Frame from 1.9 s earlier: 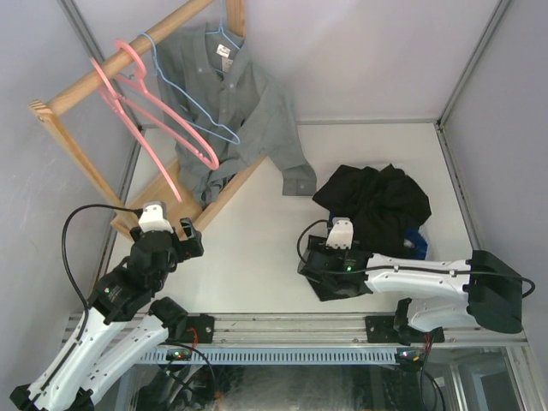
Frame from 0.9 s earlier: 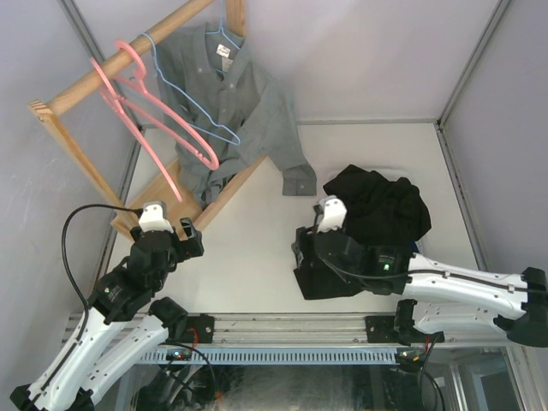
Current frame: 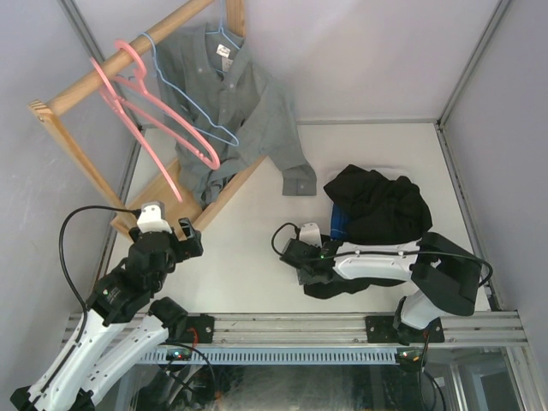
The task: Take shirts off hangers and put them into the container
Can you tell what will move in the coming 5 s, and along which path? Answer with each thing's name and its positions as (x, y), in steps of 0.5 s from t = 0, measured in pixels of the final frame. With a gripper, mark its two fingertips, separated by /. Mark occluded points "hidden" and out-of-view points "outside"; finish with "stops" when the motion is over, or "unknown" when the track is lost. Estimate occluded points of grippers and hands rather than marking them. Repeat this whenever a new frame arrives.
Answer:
black shirt: (372, 229) (373, 228) (373, 227) (376, 225) (383, 220) (390, 216) stops
clear plastic container: (377, 220) (376, 221) (374, 221) (374, 221) (381, 217) (387, 212) stops
robot's right gripper: (305, 276)/(315, 274) (312, 240)/(312, 240) (384, 186)/(384, 186) (357, 230)/(360, 231) (365, 221)/(374, 224) (371, 187)/(390, 190) (326, 187)/(339, 180) (291, 130)/(309, 122) (266, 90)/(281, 83) (260, 115)/(270, 110) (272, 74)/(289, 66)

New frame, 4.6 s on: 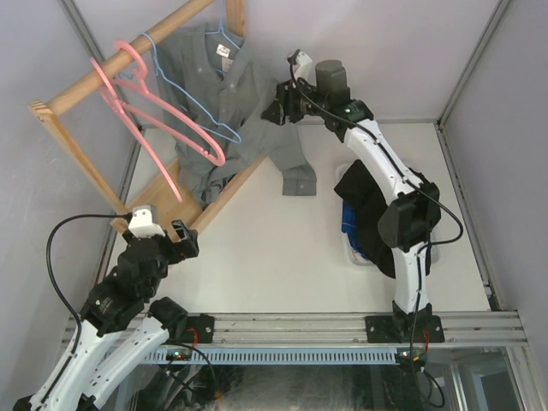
gray button-up shirt: (231, 113) (230, 113) (230, 113) (232, 113) (235, 113) (247, 120) (261, 128) (260, 138) (258, 144) (256, 143) (253, 141)
light blue wire hanger: (223, 58) (221, 58) (220, 58) (219, 54) (218, 50) (234, 58) (251, 66) (250, 66) (250, 64) (251, 61) (250, 56)
wooden clothes rack: (151, 120) (151, 120) (151, 120) (151, 120) (151, 120) (156, 118) (162, 117) stops
robot's right gripper: (263, 115)/(274, 110) (265, 69)/(282, 60) (256, 106)/(260, 103) (247, 101)/(247, 101) (255, 89)/(255, 89) (268, 85)/(268, 84) (294, 83)/(294, 83) (282, 116)/(285, 115) (264, 102)/(280, 94) (255, 102)/(264, 97) (250, 83)/(259, 78)

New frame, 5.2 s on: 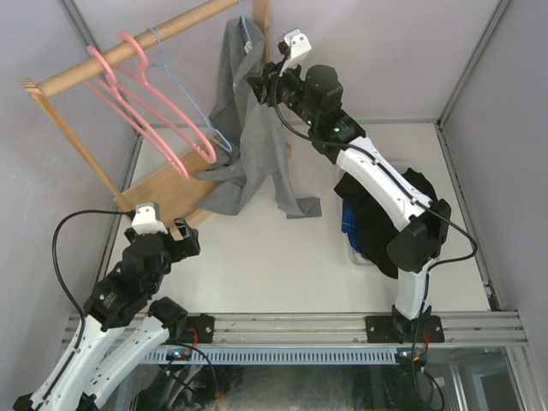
gray button-up shirt: (252, 137) (254, 135) (264, 169) (262, 194) (263, 205) (261, 205) (262, 205) (261, 208) (245, 220) (244, 223) (243, 226)
light blue wire hanger: (247, 50) (247, 50) (274, 104) (287, 174) (265, 222) (265, 224) (266, 224) (270, 226) (254, 238) (248, 241) (243, 244)
robot's left gripper: (164, 237)/(195, 230) (164, 237)/(195, 230) (164, 237)/(195, 230) (165, 237)/(196, 231) (183, 233)/(210, 229) (166, 241)/(190, 230) (153, 250)/(177, 236) (160, 246)/(184, 234) (209, 229)/(229, 232) (218, 229)/(229, 231) (214, 220)/(223, 224)
robot's right gripper: (249, 77)/(258, 72) (255, 71)/(265, 65) (278, 108)/(287, 103) (285, 206)/(290, 202) (282, 250)/(287, 244) (249, 250)/(275, 234) (264, 253)/(284, 242) (275, 251)/(276, 251) (255, 261)/(255, 261) (250, 267)/(250, 267) (244, 270)/(245, 269)

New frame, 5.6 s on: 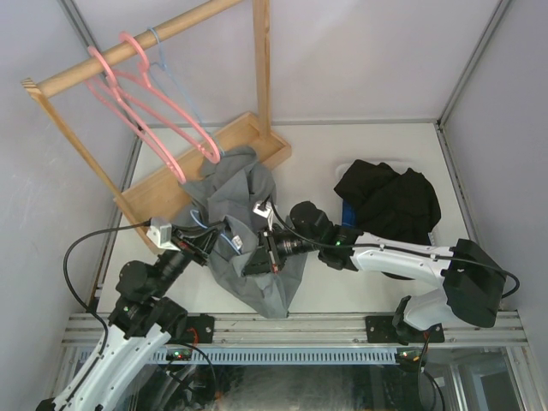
gray button-up shirt: (241, 230) (242, 234) (242, 236) (242, 236) (241, 236) (232, 240) (224, 244) (225, 244) (226, 243) stops
light blue wire hanger: (236, 247) (232, 253) (227, 258) (223, 256) (218, 254) (207, 255) (196, 256) (201, 252) (206, 248) (210, 244) (217, 240)
robot's left gripper: (223, 223)/(223, 223) (224, 227)/(224, 227) (217, 227)/(217, 227) (210, 226)/(210, 226) (206, 225)/(206, 225) (194, 225)/(194, 225) (180, 224)/(180, 224) (186, 218)/(186, 218) (188, 218)/(188, 218) (188, 218)/(188, 218) (188, 223)/(212, 219)
robot's right gripper: (242, 274)/(242, 274) (249, 266)/(258, 257) (235, 285)/(244, 271) (234, 287)/(242, 274) (229, 282)/(232, 278) (234, 274)/(234, 273) (264, 264)/(264, 264) (223, 304)/(236, 283) (201, 280)/(225, 260) (197, 283)/(217, 266) (232, 267)/(239, 261)

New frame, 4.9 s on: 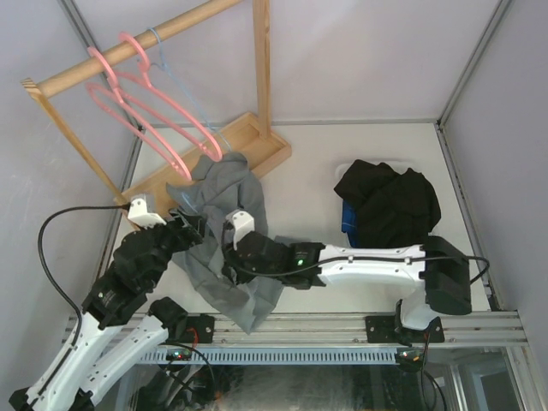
gray button-up shirt: (229, 242) (230, 238) (231, 234) (232, 236) (234, 239) (236, 237) (238, 235) (236, 240) (232, 245) (226, 247) (222, 249)
light blue wire hanger: (214, 241) (227, 239) (240, 238) (236, 243) (232, 246) (232, 241) (233, 237) (226, 243) (219, 247) (213, 247) (212, 246)
robot's left gripper: (184, 220)/(206, 215) (214, 220)/(235, 230) (224, 214)/(240, 224) (233, 213)/(234, 214) (226, 218)/(226, 218) (218, 214)/(218, 214) (222, 209)/(222, 209) (214, 213)/(214, 213) (206, 214)/(206, 214) (199, 214)/(199, 214) (193, 215)/(193, 215)
robot's right gripper: (225, 268)/(233, 262) (248, 268)/(252, 264) (250, 276)/(251, 271) (249, 283)/(250, 277) (246, 266)/(253, 259) (241, 262)/(249, 255) (249, 256)/(256, 249) (232, 270)/(255, 248) (239, 280)/(257, 265) (246, 281)/(250, 277) (253, 287)/(254, 285)

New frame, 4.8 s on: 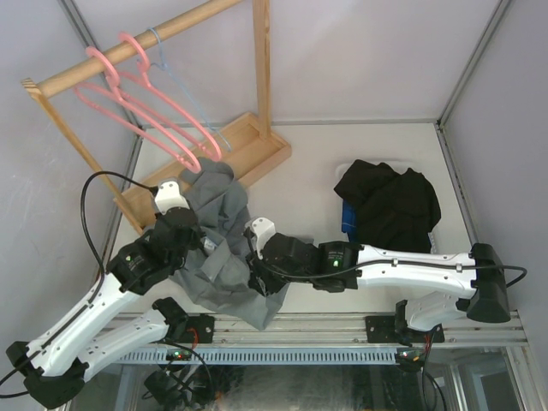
gray button-up shirt: (223, 248) (222, 249) (222, 249) (229, 243) (241, 233) (246, 236) (245, 244) (245, 244) (247, 244) (251, 244) (254, 245)
light blue wire hanger: (210, 247) (214, 245) (219, 243) (226, 232) (234, 216) (235, 219) (230, 230) (231, 231) (234, 229) (242, 228) (250, 226)
robot's left gripper: (193, 215)/(193, 215) (190, 216)/(190, 216) (191, 213)/(191, 213) (193, 211)/(193, 211) (205, 190)/(205, 190) (200, 204)/(200, 204) (194, 207)/(194, 207) (203, 210)/(203, 210) (202, 211)/(202, 211) (205, 213)/(205, 213) (212, 214)/(212, 214)
robot's right gripper: (250, 284)/(256, 278) (260, 279)/(260, 278) (274, 258)/(274, 257) (285, 246)/(285, 246) (311, 191)/(311, 190) (303, 227)/(312, 223) (285, 230)/(301, 220) (242, 232)/(261, 228) (284, 216)/(284, 216) (301, 210)/(301, 210) (312, 210)/(312, 210)

